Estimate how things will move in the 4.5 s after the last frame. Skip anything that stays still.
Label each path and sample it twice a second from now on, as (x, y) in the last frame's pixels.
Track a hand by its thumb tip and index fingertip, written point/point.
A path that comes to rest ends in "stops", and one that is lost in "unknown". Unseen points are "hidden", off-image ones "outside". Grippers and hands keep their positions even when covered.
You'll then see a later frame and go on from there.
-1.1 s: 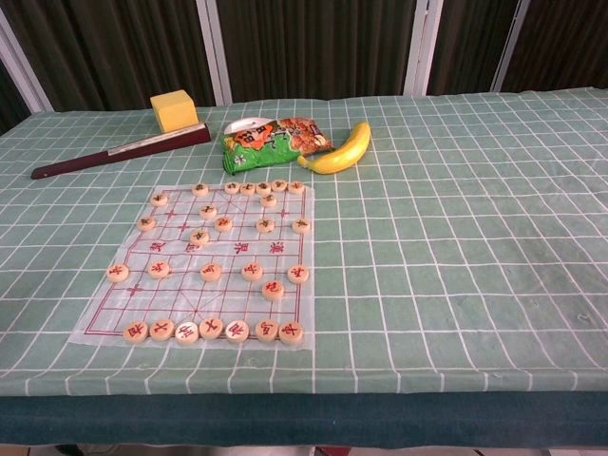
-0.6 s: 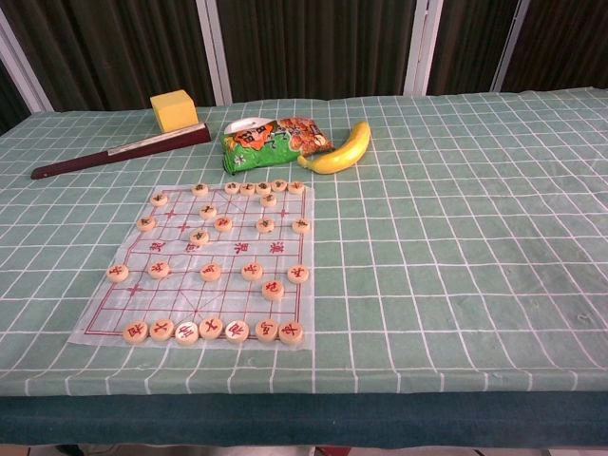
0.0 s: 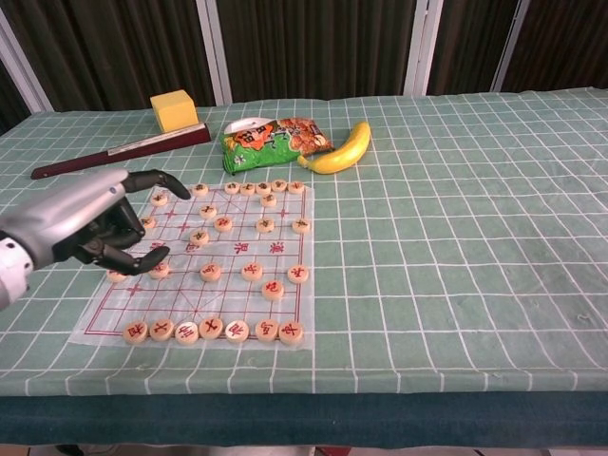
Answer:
round wooden xiangqi piece with red character: (159, 270) (159, 270) (159, 270) (159, 270) (159, 269) (158, 268) (157, 265) (155, 257) (154, 247) (155, 250)
left robot hand: (167, 249)/(188, 197) (188, 266)/(202, 234) (171, 274)/(184, 248) (168, 280)/(179, 257) (166, 280)/(177, 259) (162, 278)/(172, 260) (158, 276)/(167, 259) (157, 267)/(166, 250) (156, 258)/(164, 241) (160, 257)/(173, 222)

